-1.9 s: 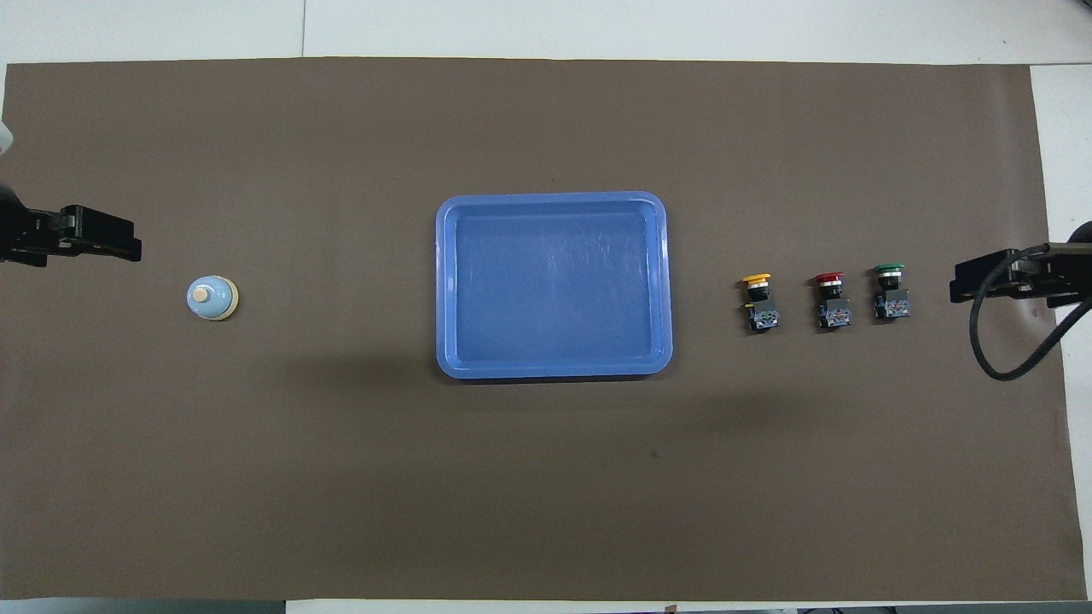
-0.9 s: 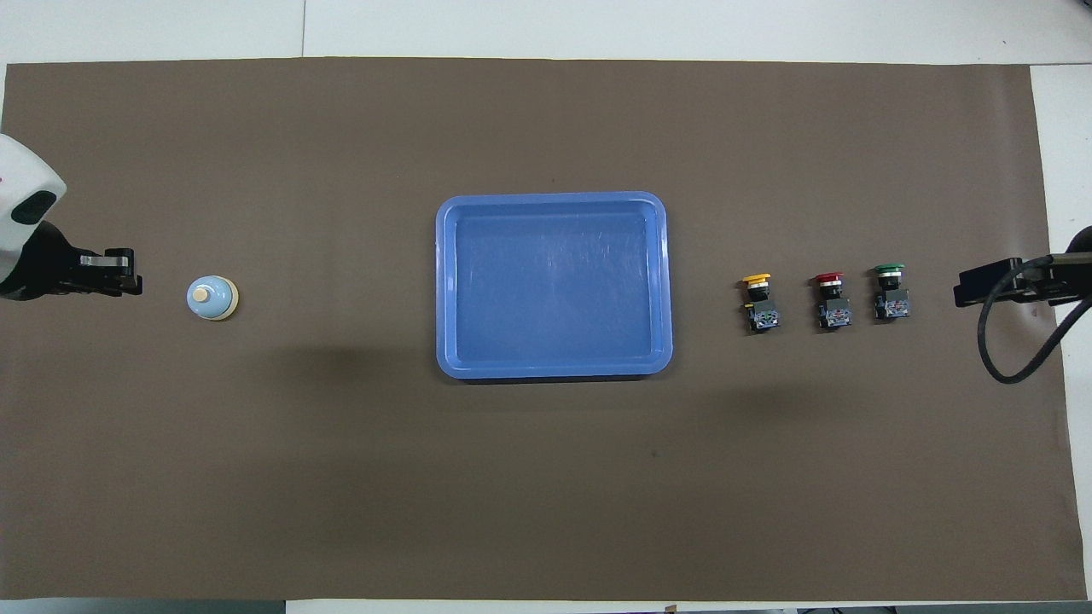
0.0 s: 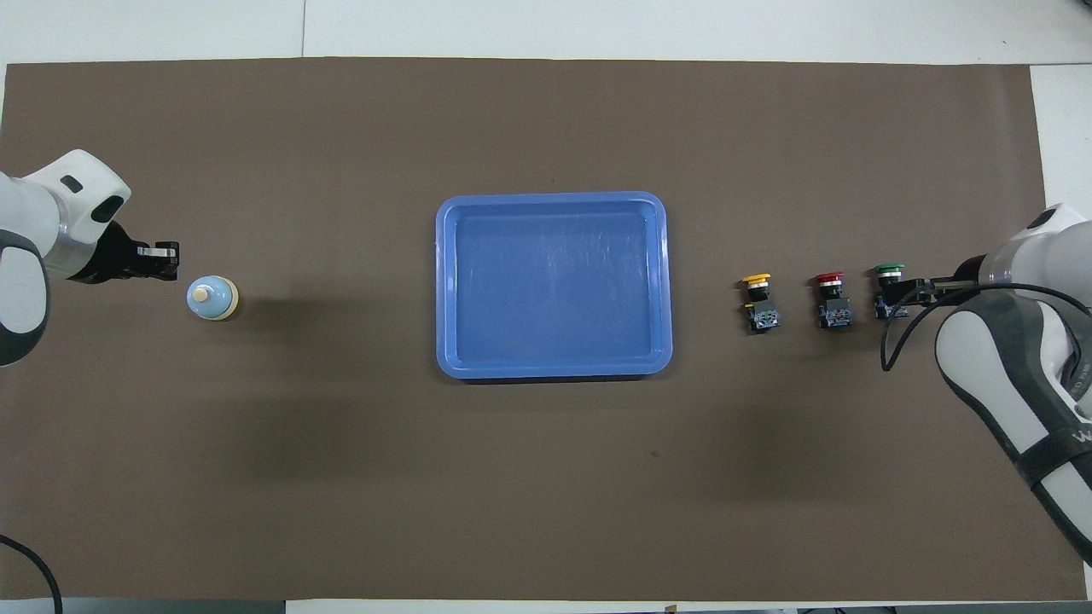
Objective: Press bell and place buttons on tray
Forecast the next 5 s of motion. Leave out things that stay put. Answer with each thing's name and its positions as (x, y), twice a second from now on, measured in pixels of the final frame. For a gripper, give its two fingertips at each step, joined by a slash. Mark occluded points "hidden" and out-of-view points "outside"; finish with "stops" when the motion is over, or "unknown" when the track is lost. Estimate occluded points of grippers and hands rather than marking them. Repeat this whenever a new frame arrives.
green push button: (891, 292) (891, 292) (891, 292) (891, 292) (891, 292) (891, 292) (871, 271) (813, 243) (664, 263) hidden hidden
robot's left gripper: (167, 270)/(166, 270) (182, 280)/(182, 280) (192, 289)/(192, 289) (195, 290)/(194, 290) (169, 283)/(168, 284) (159, 271)/(108, 274) (159, 272)/(77, 276) (173, 275)/(92, 277) (163, 268)/(80, 271) (165, 280)/(82, 283) (183, 294)/(100, 294)
robot's right gripper: (962, 295)/(897, 296) (962, 295)/(896, 296) (982, 281)/(911, 285) (974, 279)/(906, 282) (944, 286)/(880, 288) (931, 300)/(875, 301) (913, 299)/(887, 300) (833, 251)/(804, 251) (658, 280)/(630, 279) (649, 291)/(623, 289) (651, 304)/(611, 302)

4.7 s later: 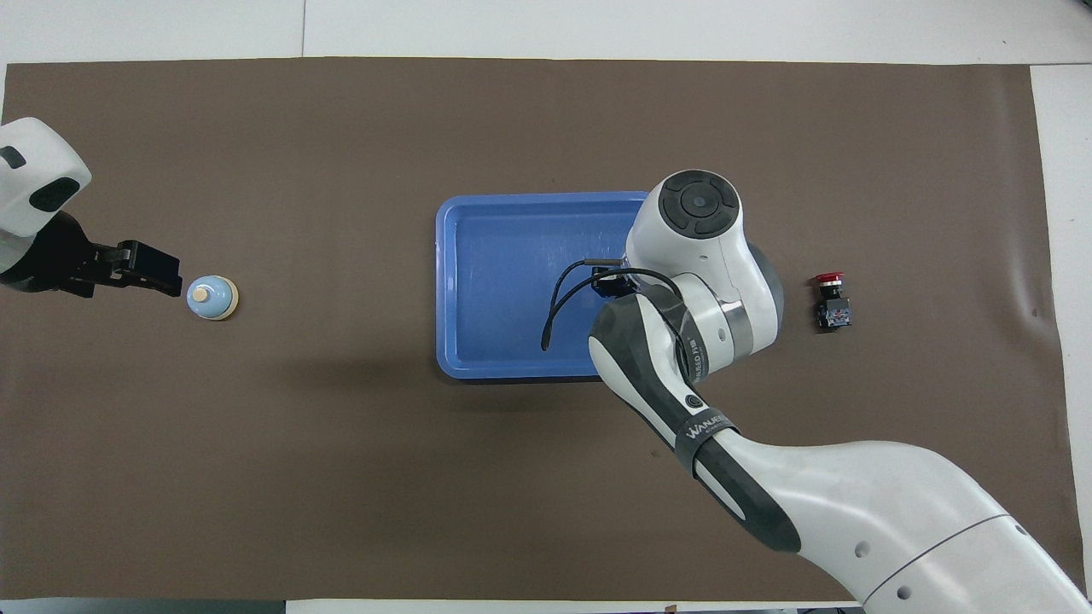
red push button: (833, 300) (833, 300) (833, 300) (833, 300) (833, 300) (834, 297) (779, 269) hidden hidden hidden hidden
robot's right gripper: (649, 298)/(624, 296) (660, 300)/(605, 297) (795, 258)/(730, 258) (865, 288)/(805, 289) (874, 305)/(816, 307) (852, 310)/(824, 311) (825, 274)/(798, 276) (669, 269)/(640, 271) (603, 271)/(576, 272) (592, 287)/(566, 287) (593, 302)/(567, 303)

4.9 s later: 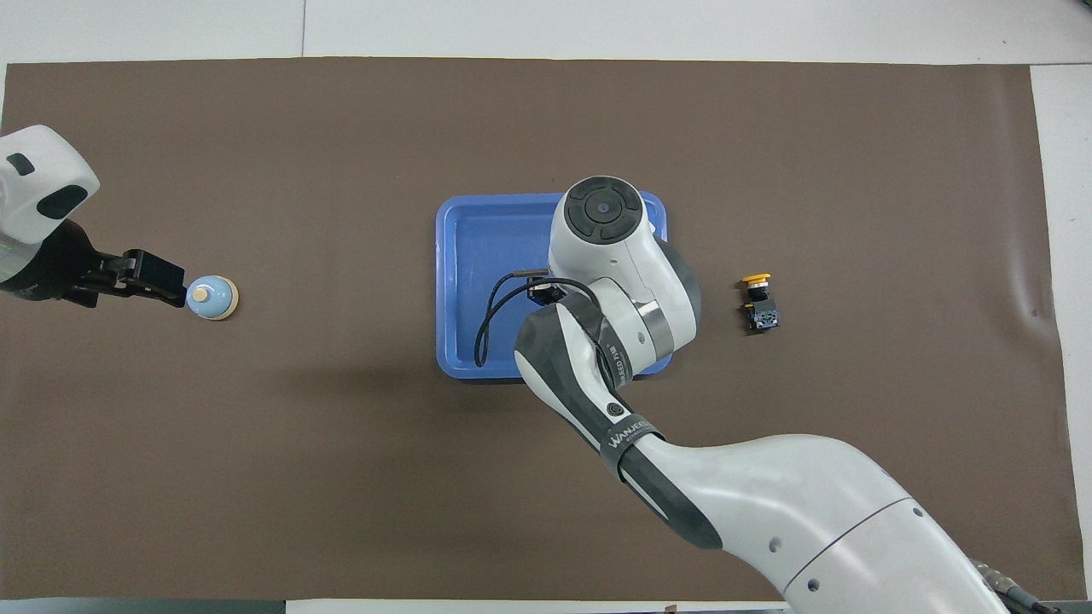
yellow push button: (761, 302) hidden hidden (761, 302) (761, 302) (759, 300) (747, 283) hidden hidden hidden hidden
robot's right gripper: (592, 302)/(567, 303) (618, 289)/(561, 288) (760, 247)/(694, 249) (812, 271)/(754, 286) (798, 294)/(742, 310) (772, 307)/(742, 314) (772, 288)/(746, 293) (638, 263)/(610, 265) (553, 284)/(526, 285) (541, 294)/(515, 294) (541, 302)/(509, 303)

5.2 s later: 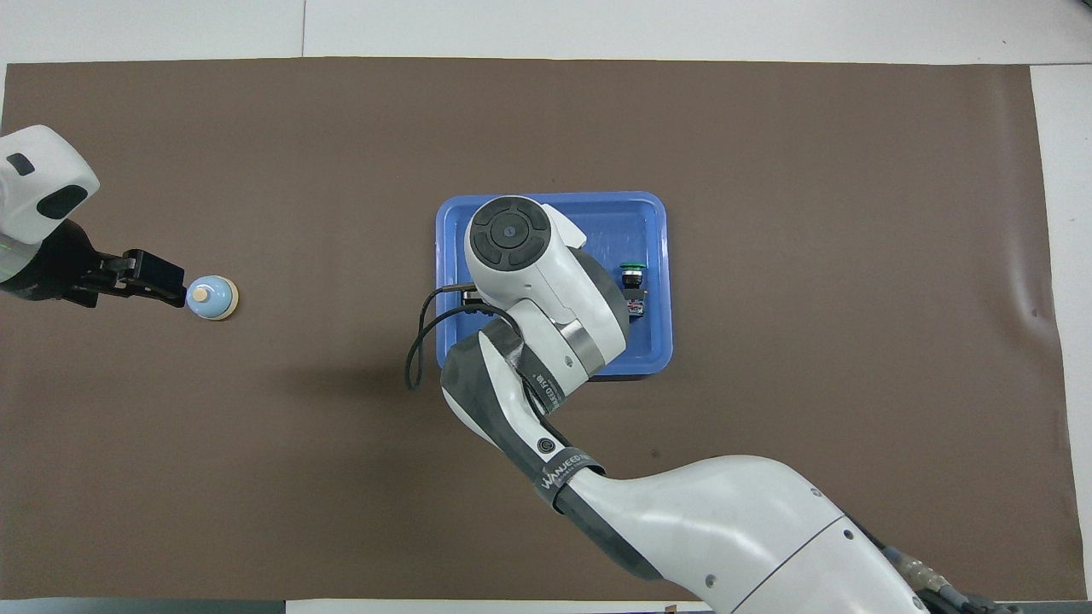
robot's left gripper: (176, 296)/(92, 297) (176, 296)/(92, 297) (176, 296)/(92, 297) (176, 296)/(92, 297) (176, 296)/(92, 297) (176, 296)/(92, 297) (176, 296)/(92, 297) (176, 297)/(93, 298) (187, 291)/(103, 293) (198, 302)/(141, 306) (168, 295)/(167, 295)
robot's right gripper: (549, 305)/(499, 308) (643, 234)/(571, 236) (857, 215)/(770, 220) (994, 237)/(903, 243) (1027, 246)/(937, 246) (1031, 259)/(941, 258) stops

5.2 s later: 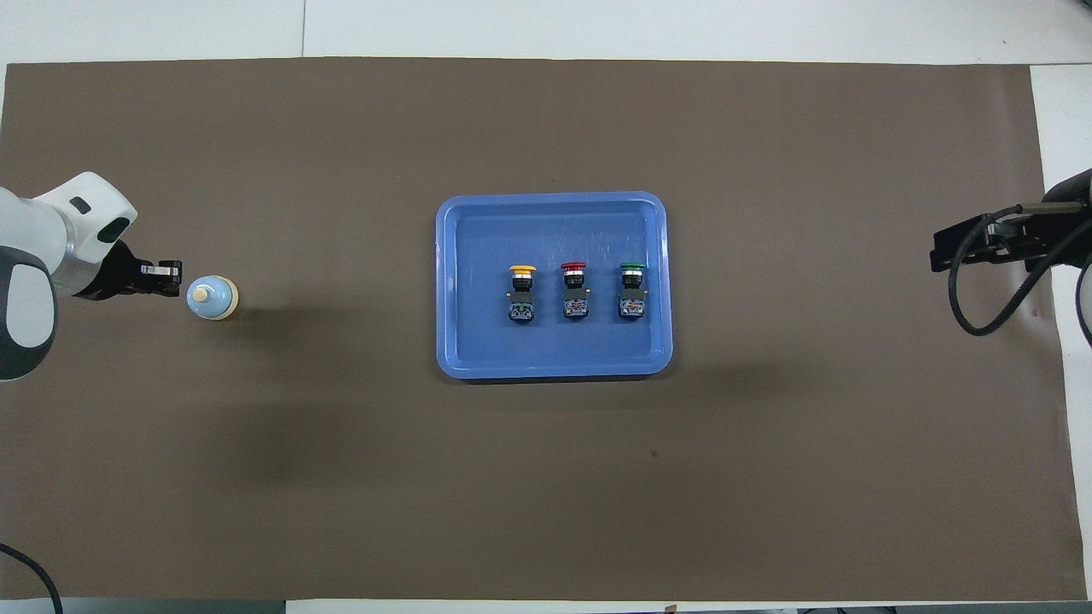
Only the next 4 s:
robot's left gripper: (171, 288)/(170, 288) (179, 280)/(178, 280) (197, 294)/(196, 294) (200, 293)/(191, 293) (187, 293)/(122, 297) (135, 304)/(52, 306) (134, 309)/(50, 321) (151, 304)/(66, 312) (147, 295)/(59, 302)

